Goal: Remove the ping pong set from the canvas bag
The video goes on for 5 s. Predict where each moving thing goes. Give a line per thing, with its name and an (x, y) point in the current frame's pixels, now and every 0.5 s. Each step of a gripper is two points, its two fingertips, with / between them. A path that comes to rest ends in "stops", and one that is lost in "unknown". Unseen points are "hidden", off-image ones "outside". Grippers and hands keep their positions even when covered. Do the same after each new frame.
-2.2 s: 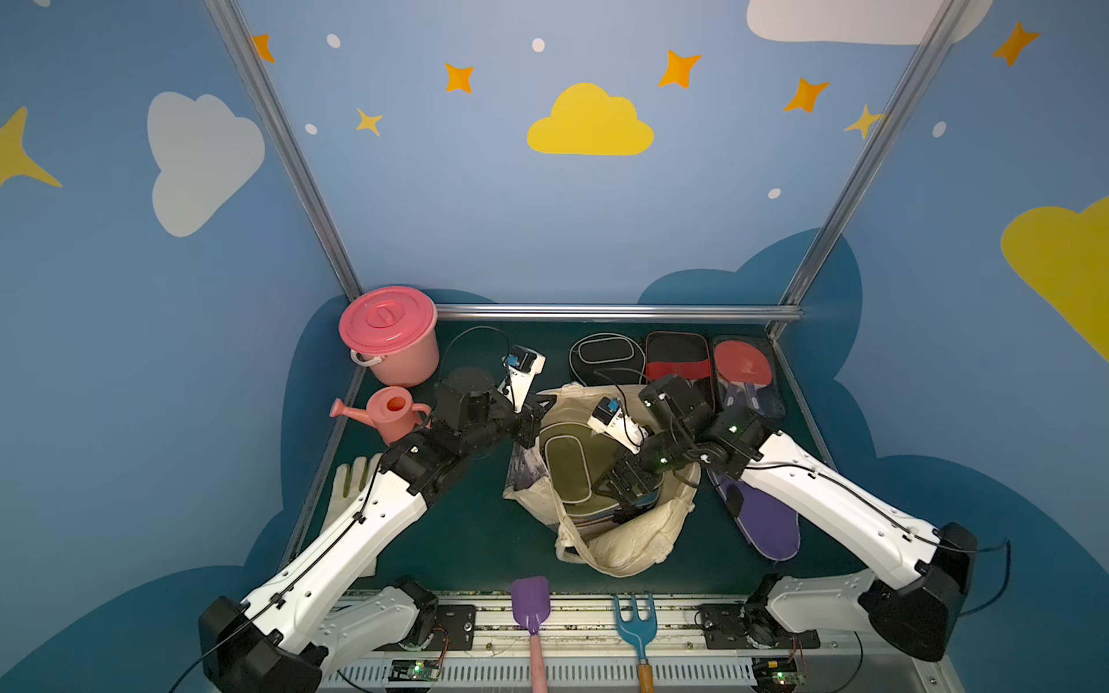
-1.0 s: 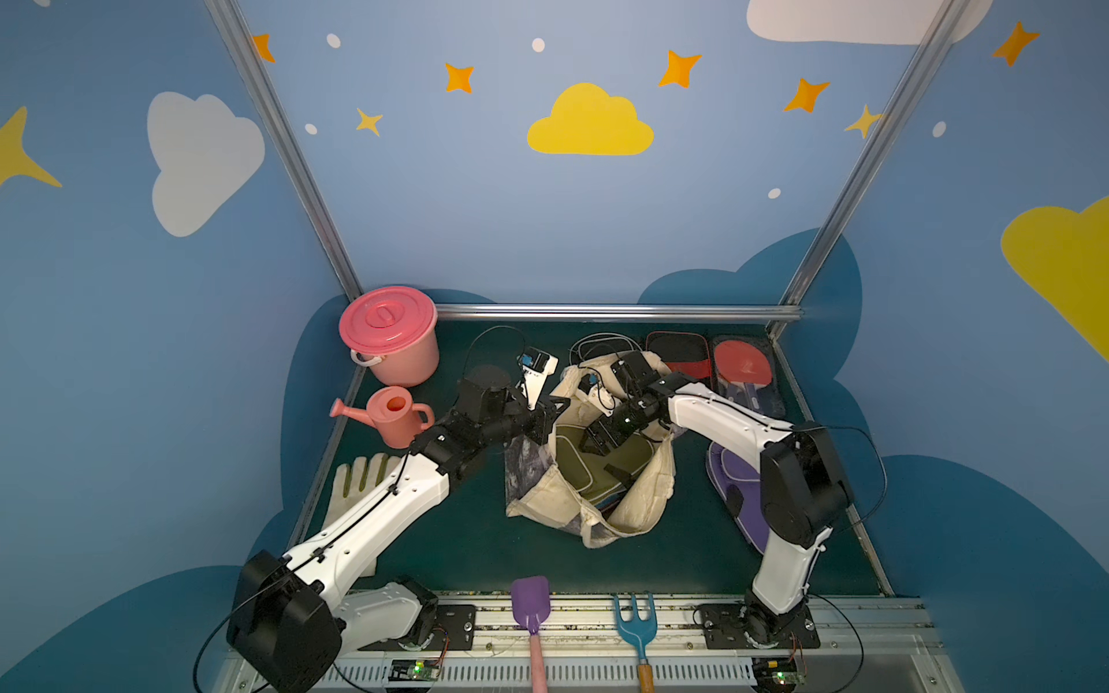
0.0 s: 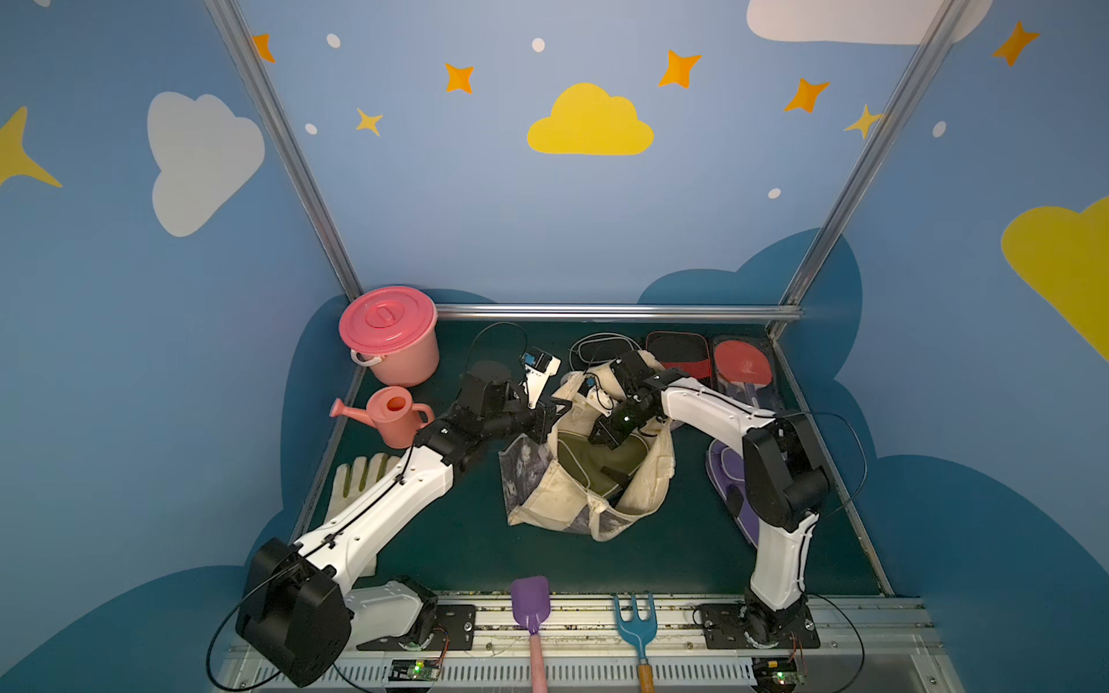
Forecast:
olive green paddle case: (605, 463) (600, 473) (600, 468) (605, 445) (618, 413) (627, 397) (627, 396) (626, 395) (623, 395) (622, 402) (632, 399)
robot's left gripper: (572, 404)/(572, 405) (556, 405)/(557, 405) (549, 399)/(550, 400) (547, 392)/(551, 395) (519, 354)/(553, 378) (533, 356)/(562, 389) (538, 356)/(563, 387) (558, 368)/(571, 391) (561, 381)/(561, 382) stops
robot's right gripper: (592, 444)/(592, 443) (602, 454)/(602, 454) (611, 443)/(611, 443) (633, 418)/(633, 418) (650, 386)/(650, 386) (655, 365)/(655, 365) (656, 361)/(656, 361) (652, 363)/(652, 363) (648, 371)/(654, 360) (642, 387)/(657, 344) (627, 388)/(627, 387)

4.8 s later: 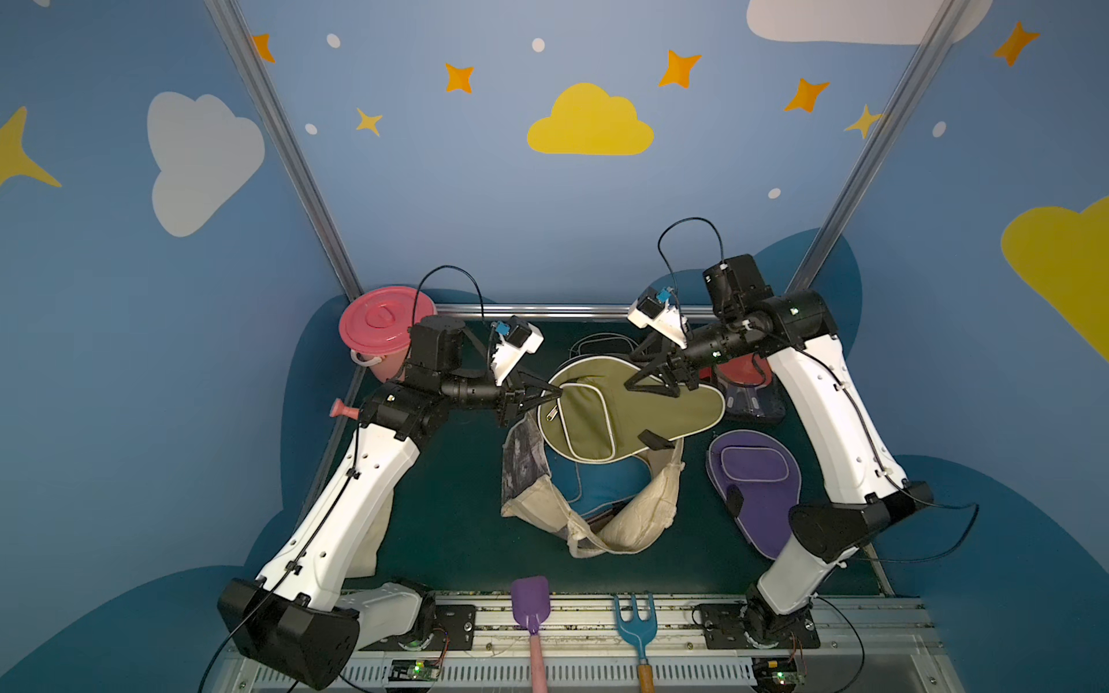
beige canvas bag: (598, 459) (598, 459) (598, 459) (598, 459) (598, 459) (598, 459) (598, 459) (598, 459) (595, 472) (597, 498) (597, 503)
olive green paddle case: (624, 409) (643, 384) (646, 339) (626, 295) (612, 290) (586, 299) (548, 310) (511, 321) (528, 343) (536, 369) (539, 376)
robot's left gripper: (560, 389)/(560, 390) (546, 359)/(564, 388) (514, 356)/(552, 381) (562, 349)/(591, 364) (595, 329)/(614, 346) (596, 325)/(597, 325) (503, 271)/(505, 272) (512, 327)/(513, 327) (525, 345)/(526, 345) (531, 365)/(531, 365) (535, 384)/(536, 384)
robot's right gripper: (626, 385)/(630, 361) (645, 384)/(645, 383) (673, 323)/(674, 322) (658, 284)/(658, 283) (648, 286)/(648, 286) (632, 296)/(634, 297) (610, 360)/(625, 330) (569, 379)/(577, 348) (581, 404)/(581, 404) (586, 487)/(586, 487) (583, 493)/(583, 493)

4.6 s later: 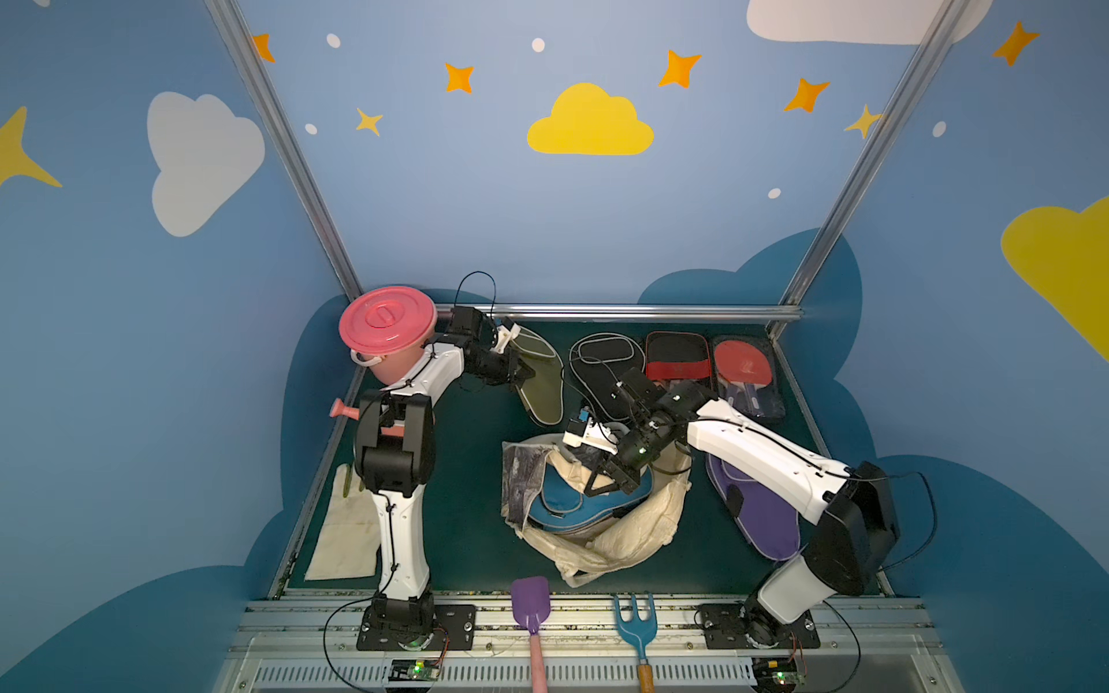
beige canvas bag: (598, 504) (597, 502) (596, 501) (591, 480) (594, 466) (596, 473) (598, 481) (599, 479) (594, 463) stops
robot's left gripper: (532, 373)/(533, 373) (534, 384)/(535, 384) (515, 382)/(531, 383) (490, 359)/(525, 369) (492, 324)/(533, 341) (529, 390)/(558, 409) (543, 411)/(543, 412) (549, 412)/(549, 413) (570, 413)/(570, 413) stops
robot's right gripper: (586, 494)/(586, 494) (583, 491)/(583, 491) (583, 487)/(583, 487) (581, 444)/(581, 444) (571, 397)/(571, 397) (570, 388)/(570, 388) (603, 446)/(616, 408) (578, 511)/(586, 475) (580, 465)/(593, 439) (581, 466)/(593, 445) (587, 461)/(587, 461)

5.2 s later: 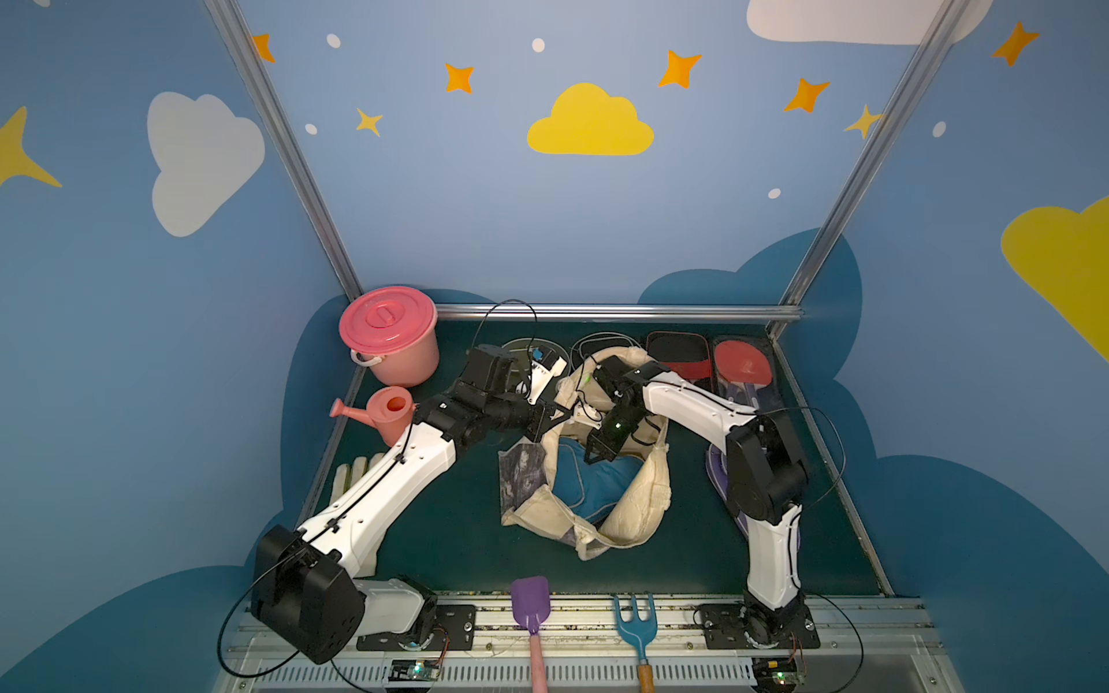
blue paddle case: (596, 476) (600, 482) (611, 435) (614, 385) (602, 368) (599, 373) (599, 378) (609, 361) (611, 315) (578, 292) (554, 300)
robot's left gripper: (571, 413)/(572, 414) (547, 413)/(547, 413) (532, 396)/(545, 405) (508, 343)/(544, 375) (543, 368)/(557, 391) (547, 387)/(549, 393) (550, 386)/(552, 392) (518, 349)/(544, 380) (474, 356)/(510, 371) (498, 346)/(528, 365) (519, 349)/(542, 368)
robot's right gripper: (588, 462)/(588, 462) (603, 460)/(603, 459) (626, 419)/(627, 418) (645, 354)/(645, 353) (624, 355)/(625, 355) (641, 361)/(660, 326) (619, 374)/(619, 346) (618, 358)/(618, 355) (635, 304)/(637, 302) (598, 288)/(600, 287) (578, 294)/(580, 294)

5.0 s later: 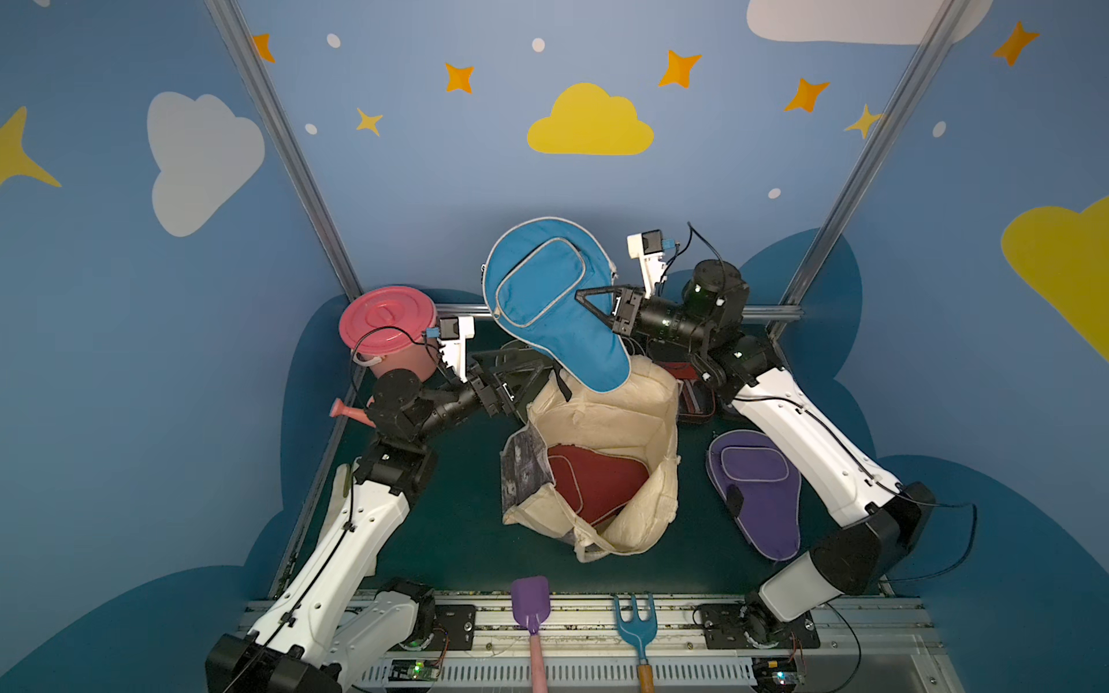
beige canvas bag: (594, 459) (594, 459) (594, 459) (594, 459) (594, 459) (594, 460) (598, 466) (619, 473) (639, 461) stops
blue paddle case: (554, 300) (548, 301) (542, 301) (499, 286) (474, 331) (473, 363) (474, 381) (478, 390) (480, 398) (480, 400) (473, 408)
dark red paddle case: (593, 482) (593, 482) (593, 482) (593, 482) (593, 482) (593, 482) (595, 483) (607, 480) (619, 475) stops
robot's left gripper: (519, 349)/(542, 368) (533, 339)/(552, 353) (537, 332)/(543, 336) (498, 317)/(501, 318) (472, 359)/(475, 359) (467, 375)/(470, 375) (466, 386)/(469, 386) (471, 395)/(474, 395) (474, 405)/(476, 405) (470, 402)/(479, 401) (443, 410)/(473, 408)
robot's right gripper: (578, 294)/(580, 294) (559, 300)/(561, 300) (564, 300)/(565, 300) (574, 319)/(591, 303) (584, 385)/(599, 352) (563, 378)/(574, 344) (574, 383)/(574, 383) (634, 395)/(634, 395) (649, 393)/(649, 393) stops

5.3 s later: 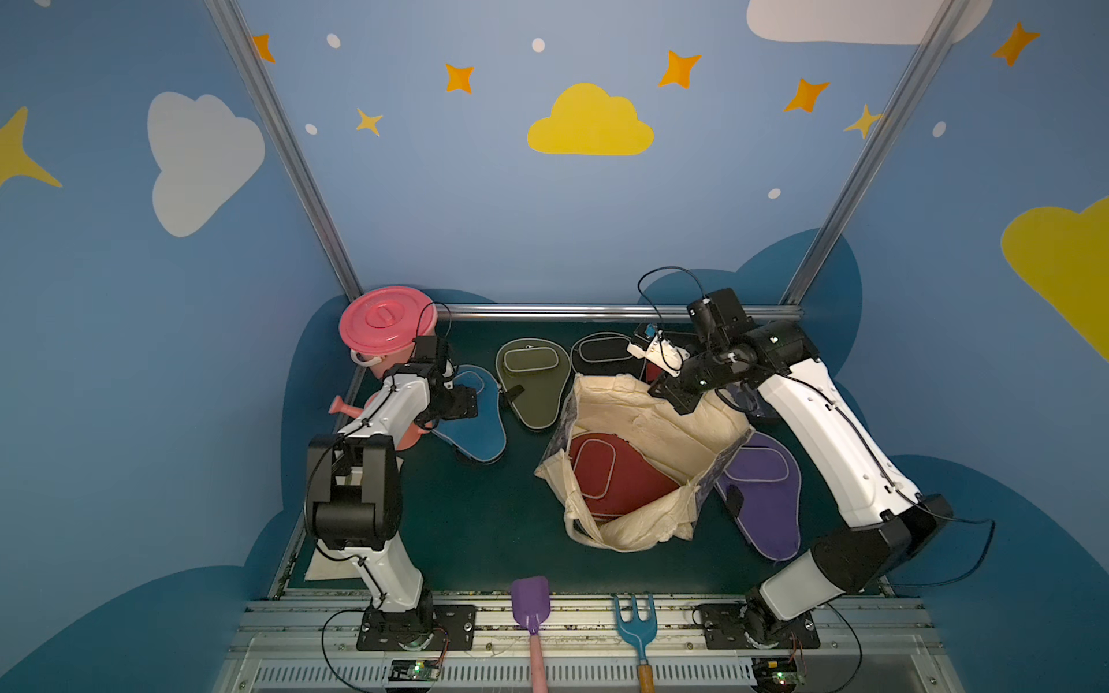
beige canvas bag: (639, 461) (639, 463) (639, 467) (639, 470) (625, 474) (609, 470) (607, 463) (607, 461) (601, 467) (598, 464) (595, 456)
dark red paddle case: (619, 475) (619, 475) (621, 476) (619, 476) (609, 478) (598, 480) stops
robot's left gripper: (439, 412)/(475, 410) (449, 378)/(490, 381) (534, 380)/(569, 403) (557, 387)/(569, 392) (555, 404)/(555, 404) (559, 407)/(559, 407) (544, 364)/(583, 383) (562, 383)/(579, 392) (565, 393)/(565, 394) (569, 404)/(569, 404) (572, 401)/(572, 401)
robot's right gripper: (648, 393)/(648, 393) (646, 394)/(646, 394) (628, 398)/(628, 398) (625, 400)/(625, 400) (630, 450)/(647, 407) (609, 502)/(621, 463) (607, 489)/(624, 463) (610, 487)/(626, 461) (594, 487)/(608, 460) (595, 475)/(613, 453) (588, 484)/(604, 466)

